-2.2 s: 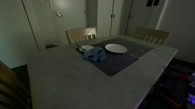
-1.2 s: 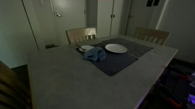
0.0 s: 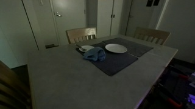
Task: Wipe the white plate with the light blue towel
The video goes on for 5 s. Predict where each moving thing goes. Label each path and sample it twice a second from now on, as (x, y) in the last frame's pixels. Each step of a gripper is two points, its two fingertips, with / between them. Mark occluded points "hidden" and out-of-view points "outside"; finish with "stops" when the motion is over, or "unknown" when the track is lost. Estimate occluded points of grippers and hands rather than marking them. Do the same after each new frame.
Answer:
gripper: (154, 5)/(149, 5) (155, 5)/(149, 5) (150, 10)/(145, 11) (135, 21)/(131, 21) (119, 34)/(113, 36) (116, 35)/(110, 37) (115, 36)/(109, 38) (108, 39)/(101, 41) (104, 46)/(97, 49) (102, 51)/(94, 54) (101, 53)/(92, 56)

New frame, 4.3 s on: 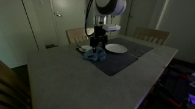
light blue towel: (95, 54) (95, 55) (95, 55) (94, 54) (93, 53) (99, 47) (107, 40) (115, 38) (120, 38) (121, 39) (118, 40)
gripper: (103, 49)/(95, 52) (101, 52)/(93, 55) (100, 54)/(93, 57) (98, 56)/(96, 57) (96, 55)/(95, 55) (99, 46)/(98, 47) (109, 39)/(109, 39) (118, 37)/(117, 37) (124, 36)/(123, 36) (124, 39)/(124, 39) (121, 40)/(120, 40)

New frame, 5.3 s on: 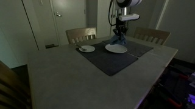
light blue towel: (118, 40) (118, 42) (120, 46) (120, 48) (118, 48) (116, 48) (113, 47) (113, 46) (115, 45) (118, 47) (115, 48)
gripper: (121, 40)/(120, 40) (121, 41)/(120, 41) (123, 46)/(122, 46) (125, 50)/(124, 50) (124, 51)/(123, 51) (119, 51)/(118, 51) (116, 50)/(115, 50) (116, 49)/(115, 49) (119, 47)/(118, 47) (121, 49)/(120, 49) (118, 50)/(117, 51)

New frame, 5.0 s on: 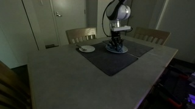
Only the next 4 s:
light blue towel: (115, 48) (116, 47) (116, 46) (116, 46) (111, 47) (105, 48) (101, 51) (97, 53) (94, 55)
gripper: (118, 50)/(117, 51) (114, 48)/(113, 48) (117, 46)/(116, 47) (120, 49)/(119, 49) (118, 51)/(117, 51) (107, 48)/(106, 48) (97, 51)/(97, 51) (96, 56)/(95, 57) (96, 57)/(96, 57)

